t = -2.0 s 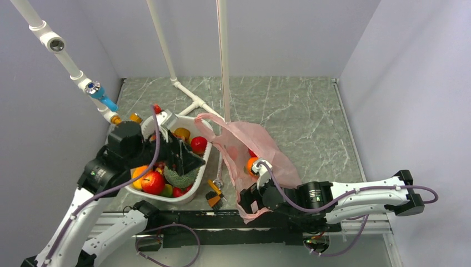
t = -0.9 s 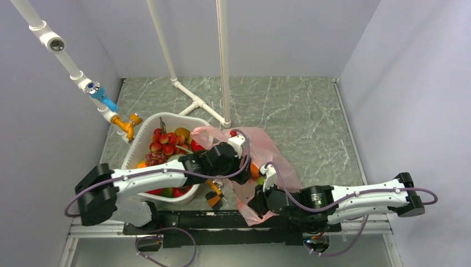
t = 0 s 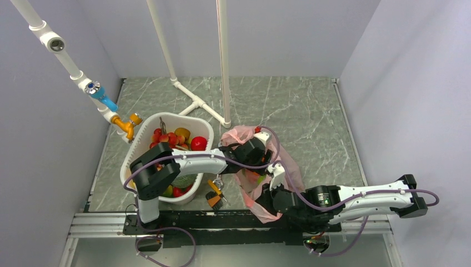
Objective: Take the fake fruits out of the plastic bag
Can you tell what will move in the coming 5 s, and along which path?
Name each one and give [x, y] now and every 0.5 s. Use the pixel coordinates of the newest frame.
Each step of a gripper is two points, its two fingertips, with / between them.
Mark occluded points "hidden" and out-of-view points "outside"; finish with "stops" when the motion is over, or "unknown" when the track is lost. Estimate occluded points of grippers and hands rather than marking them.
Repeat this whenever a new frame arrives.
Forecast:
pink plastic bag: [261, 171] [261, 170] [261, 168] [258, 165] [258, 165] [258, 165] [258, 165] [258, 163] [260, 177] [263, 180] [261, 185]
fake orange: [259, 165] [259, 162] [237, 162] [196, 142] [188, 141] stops
bumpy lime-green fruit: [263, 179] [263, 179] [264, 179] [264, 179] [264, 179] [264, 179] [265, 179] hidden [267, 192] [266, 191] hidden
robot's left gripper: [252, 160]/[266, 168] [251, 158]/[264, 166] [230, 157]/[244, 167] [182, 140]/[200, 147] [178, 138]/[196, 142] [174, 140]/[197, 144] [210, 157]/[224, 165] [240, 172]/[252, 183] [243, 174]/[256, 183] [245, 181]/[259, 191] [254, 189]/[266, 197]
robot's right gripper: [255, 201]/[256, 201] [257, 198]/[259, 198] [258, 196]/[259, 195] [257, 197]/[259, 196] [256, 196]/[258, 196] [256, 196]/[258, 196] [258, 200]/[262, 198] [248, 186]/[265, 178] [256, 172]/[277, 164] [261, 196]/[281, 189] [273, 200]/[274, 199]

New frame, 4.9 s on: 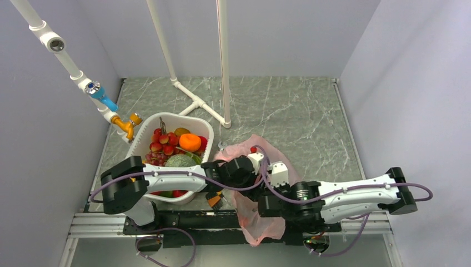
pink plastic bag: [261, 185] [261, 183] [263, 186] [263, 185] [262, 184] [258, 183] [255, 183] [254, 182] [254, 182] [253, 180] [251, 177]
bumpy lime-green fruit: hidden [269, 187] [269, 192] [265, 188] [255, 177] [212, 158] hidden [169, 135] hidden [179, 127] [177, 126]
robot's left gripper: [253, 188]/[265, 197] [259, 186]/[270, 194] [266, 183]/[278, 192] [262, 181]/[272, 190] [247, 169]/[257, 179] [200, 145]/[213, 155] [164, 143]/[180, 147] [161, 130]/[176, 131] [159, 127]/[182, 129] [172, 136]/[192, 140] [209, 171]/[218, 181]
robot's right gripper: [273, 200]/[274, 200] [278, 196]/[279, 196] [274, 197]/[274, 197] [275, 195]/[275, 195] [270, 194]/[270, 194] [265, 194]/[265, 194] [264, 193]/[264, 193] [264, 193]/[264, 192] [264, 192]/[264, 192] [264, 189]/[264, 189] [266, 186]/[266, 185]

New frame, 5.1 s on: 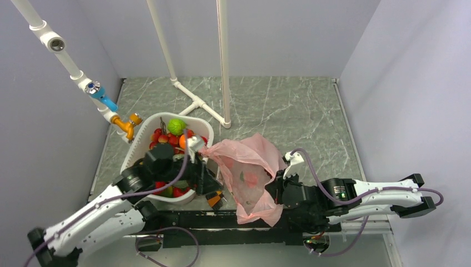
round red fruit: hidden hidden hidden hidden hidden hidden hidden [219, 156] [198, 147] [167, 135] hidden
robot's left gripper: [215, 175]/[223, 186] [241, 174]/[253, 186] [247, 162]/[263, 172] [246, 155]/[264, 162] [246, 152]/[262, 157] [247, 151]/[260, 157] [242, 175]/[252, 183] [233, 170]/[240, 182] [180, 148]/[195, 155] [152, 142]/[170, 143] [171, 132]/[187, 132]

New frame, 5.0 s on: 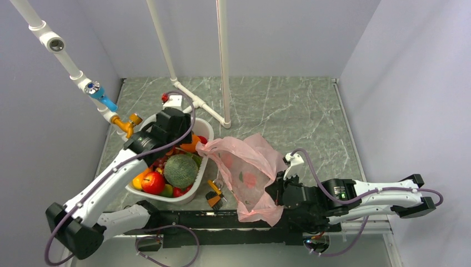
pink plastic bag: [248, 176] [248, 176] [248, 176] [247, 176] [259, 173] [255, 172] [251, 172] [246, 172] [248, 173] [251, 173] [252, 170]
dark red grape bunch: hidden hidden hidden hidden [272, 172] [266, 174] [257, 178] [249, 181] [249, 179] hidden hidden
robot's left gripper: [173, 132]/[189, 133] [175, 136]/[198, 138] [174, 138]/[195, 142] [194, 158]/[205, 167] [238, 174]/[246, 185] [250, 173]/[261, 181] [234, 168]/[246, 176] [238, 177]/[248, 183] [237, 186]/[254, 197] [250, 190]/[261, 197] [251, 174]/[258, 179]
robot's right gripper: [266, 188]/[266, 188] [266, 188]/[266, 188] [266, 188]/[266, 188] [264, 188]/[264, 188] [278, 182]/[279, 182] [281, 185]/[281, 185] [245, 180]/[245, 180] [259, 183]/[260, 183] [261, 187]/[261, 187] stops

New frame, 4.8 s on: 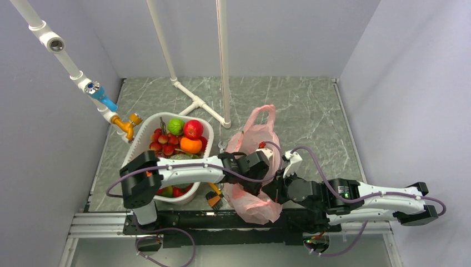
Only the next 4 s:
pink plastic bag: [253, 170] [251, 169] [250, 162] [261, 143] [277, 135] [275, 142] [275, 148] [275, 151] [278, 153]
dark red grape bunch: hidden hidden [214, 155] [175, 158] hidden hidden hidden [158, 167] [160, 165]
robot's left gripper: [251, 183]/[257, 187] [246, 163]/[251, 168] [204, 146]/[210, 150] [162, 155]/[169, 157] [153, 162]/[160, 164] [148, 160]/[156, 161] [145, 158]/[171, 163] [157, 147]/[181, 153] [141, 138]/[161, 148]
robot's right gripper: [263, 187]/[263, 187] [260, 189]/[261, 189] [258, 185]/[258, 185] [270, 143]/[270, 143] [282, 132]/[283, 132] [283, 140]/[283, 140] [286, 145]/[286, 145] [276, 148]/[296, 146] [290, 138]/[315, 135]

